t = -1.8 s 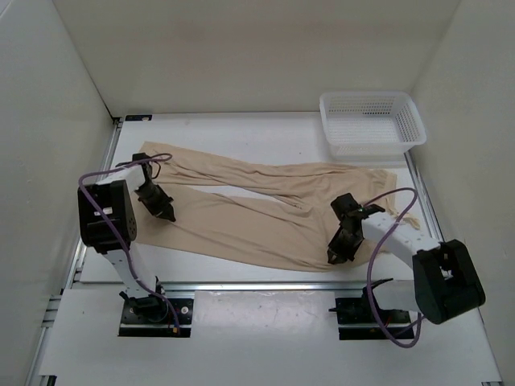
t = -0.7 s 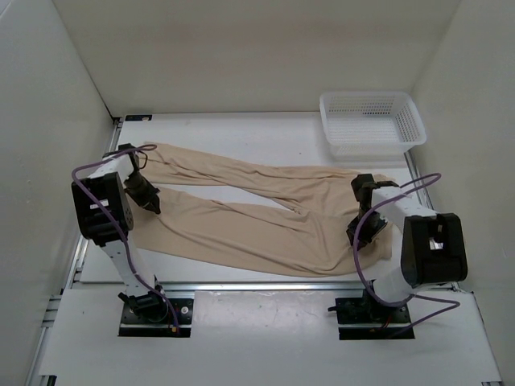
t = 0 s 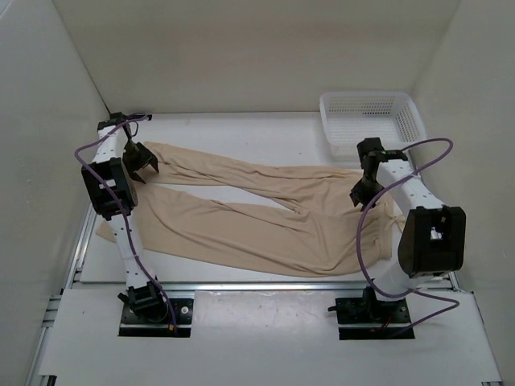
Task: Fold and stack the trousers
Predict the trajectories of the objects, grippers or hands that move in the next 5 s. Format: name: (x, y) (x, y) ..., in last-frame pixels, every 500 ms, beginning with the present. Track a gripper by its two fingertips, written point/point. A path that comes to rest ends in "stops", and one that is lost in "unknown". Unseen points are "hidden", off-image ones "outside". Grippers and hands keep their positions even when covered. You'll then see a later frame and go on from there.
robot's left gripper: (145, 182)/(157, 172) (152, 181)/(152, 181) (149, 181)/(149, 181) (148, 180)/(148, 180) (129, 168)/(129, 168) (125, 183)/(125, 183) (121, 173)/(130, 163) (155, 161)/(161, 157) (161, 167)/(161, 167) (152, 146)/(152, 146) (150, 151)/(159, 144)
robot's right gripper: (358, 206)/(363, 210) (367, 191)/(374, 196) (376, 201)/(384, 208) (382, 207)/(382, 207) (396, 210)/(396, 210) (396, 210)/(396, 210) (395, 206)/(397, 208) (393, 195)/(396, 198) (394, 192)/(398, 196) (397, 189)/(400, 192) (389, 184)/(395, 190)

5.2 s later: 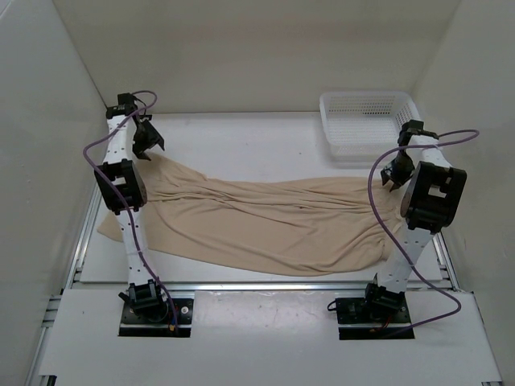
beige trousers: (257, 219) (257, 219) (257, 217) (257, 214) stops
robot's left gripper: (151, 159)/(163, 150) (156, 166)/(166, 158) (156, 161)/(156, 161) (141, 151)/(141, 151) (134, 135)/(134, 135) (133, 136)/(147, 121) (142, 148)/(149, 142) (159, 168)/(165, 163) (159, 154)/(159, 154) (157, 149)/(157, 149) (152, 156)/(161, 149)
robot's right gripper: (386, 185)/(392, 191) (383, 181)/(388, 186) (389, 181)/(389, 181) (397, 171)/(397, 171) stops

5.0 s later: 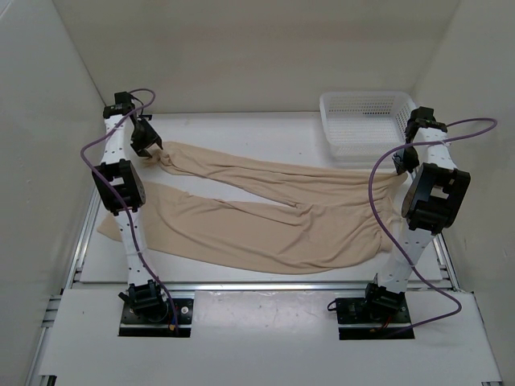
robot's left gripper: (152, 156)/(161, 149) (161, 157)/(161, 157) (152, 143)/(152, 143) (139, 167)/(139, 167) (131, 145)/(132, 144) (146, 163)/(154, 155) (148, 151)/(148, 151) (118, 123)/(118, 123) (124, 128)/(124, 128) (127, 154)/(143, 140) (137, 167)/(144, 162)

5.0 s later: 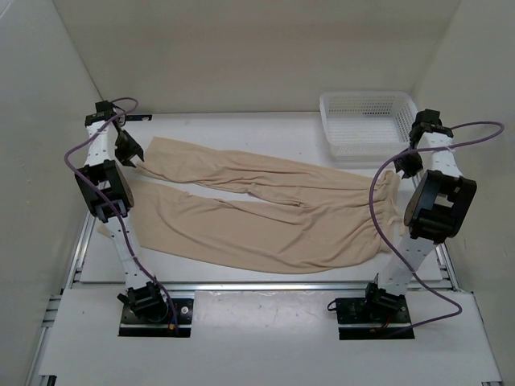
robot's left gripper: (136, 166)/(143, 161) (147, 172)/(147, 172) (129, 164)/(130, 163) (124, 173)/(135, 164) (144, 197)/(147, 194) (136, 211)/(139, 207) (137, 205)/(142, 199) (140, 194)/(146, 188) (140, 184)/(148, 176) (112, 216)/(118, 208) (115, 232)/(120, 223)
robot's right gripper: (400, 173)/(404, 178) (402, 173)/(406, 178) (407, 168)/(411, 173) (403, 176)/(407, 181) (358, 212)/(358, 212) (356, 219)/(359, 222) (365, 225)/(368, 228) (367, 220)/(370, 224) (372, 212)/(375, 216) (381, 194)/(390, 203) (366, 200)/(383, 217)

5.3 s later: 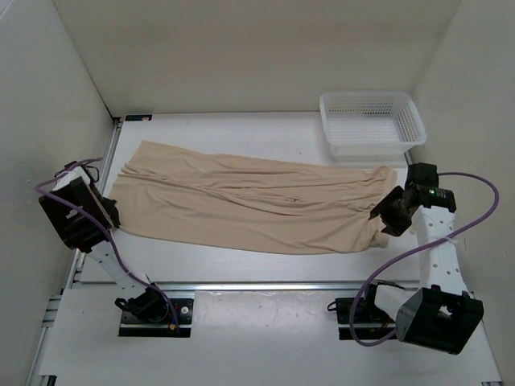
beige trousers: (257, 199) (259, 199) (259, 199) (258, 199) (257, 199) (257, 199) (255, 198) (253, 191) (255, 187) (259, 183) (262, 179)
robot's left gripper: (118, 226)/(118, 226) (125, 205)/(125, 205) (129, 203)/(129, 203) (123, 191)/(123, 191) (120, 188)/(120, 188) (119, 186)/(119, 186) (116, 185)/(116, 185) (106, 175)/(106, 175) (116, 155)/(116, 155) (123, 139)/(123, 139) (136, 136)/(136, 135)
robot's right gripper: (372, 218)/(382, 229) (370, 243)/(376, 252) (376, 232)/(382, 239) (380, 230)/(380, 230) (371, 227)/(380, 240) (362, 236)/(369, 246) (372, 238)/(372, 238) (390, 227)/(390, 227) (395, 194)/(395, 194) (391, 178)/(391, 178) (387, 165)/(387, 165)

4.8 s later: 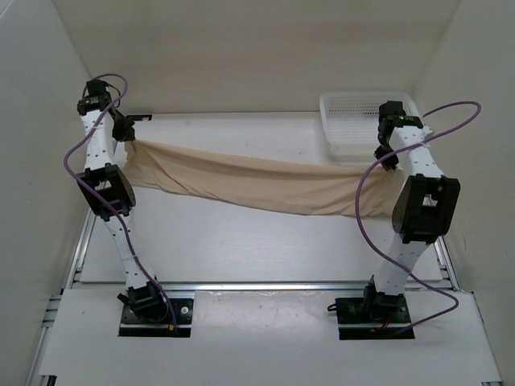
beige trousers: (262, 179) (262, 179) (262, 179) (262, 179) (262, 177) (264, 172) (267, 169) (267, 173) stops
robot's left gripper: (132, 138)/(132, 138) (129, 136)/(144, 119) (124, 178)/(141, 161) (131, 194)/(147, 177) (142, 179)/(142, 179) (133, 151)/(133, 151) (133, 160)/(134, 159) (128, 191)/(142, 175) (135, 190)/(147, 177) (137, 179)/(137, 178) (137, 178)/(138, 177)
robot's right gripper: (389, 169)/(389, 169) (384, 161)/(398, 174) (373, 210)/(387, 227) (364, 204)/(378, 222) (377, 206)/(378, 208) (393, 173)/(394, 174) (395, 175)/(395, 176) (396, 184)/(396, 185) (396, 187)/(396, 188) stops

